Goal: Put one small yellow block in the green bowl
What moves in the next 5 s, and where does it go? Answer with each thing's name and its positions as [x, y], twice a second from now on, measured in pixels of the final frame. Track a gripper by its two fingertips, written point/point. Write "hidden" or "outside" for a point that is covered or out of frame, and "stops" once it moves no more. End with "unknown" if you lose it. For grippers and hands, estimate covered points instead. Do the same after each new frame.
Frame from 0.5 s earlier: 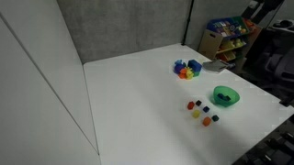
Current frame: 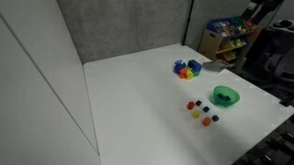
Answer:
small yellow block: [197, 112] [197, 112] [197, 112] [197, 112] [197, 112] [197, 112] [197, 112] [197, 112] [197, 112] [199, 106] [202, 101]
gripper: [255, 25]/[245, 21] [240, 39]/[227, 41] [226, 61]/[213, 66] [217, 80]/[204, 86] [212, 93]/[200, 98] [213, 96]/[201, 101] [214, 101]/[202, 107] [209, 106]/[198, 112] [204, 109]/[194, 114] [200, 111]/[196, 112] [200, 104]/[196, 106]

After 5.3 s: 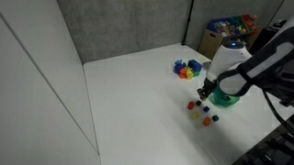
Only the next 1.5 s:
small yellow block: [204, 98] [211, 98] [218, 98] [223, 98]
gripper: [206, 97]/[202, 99] [219, 91]/[215, 92] [232, 88]/[224, 90] [237, 85]/[223, 88]

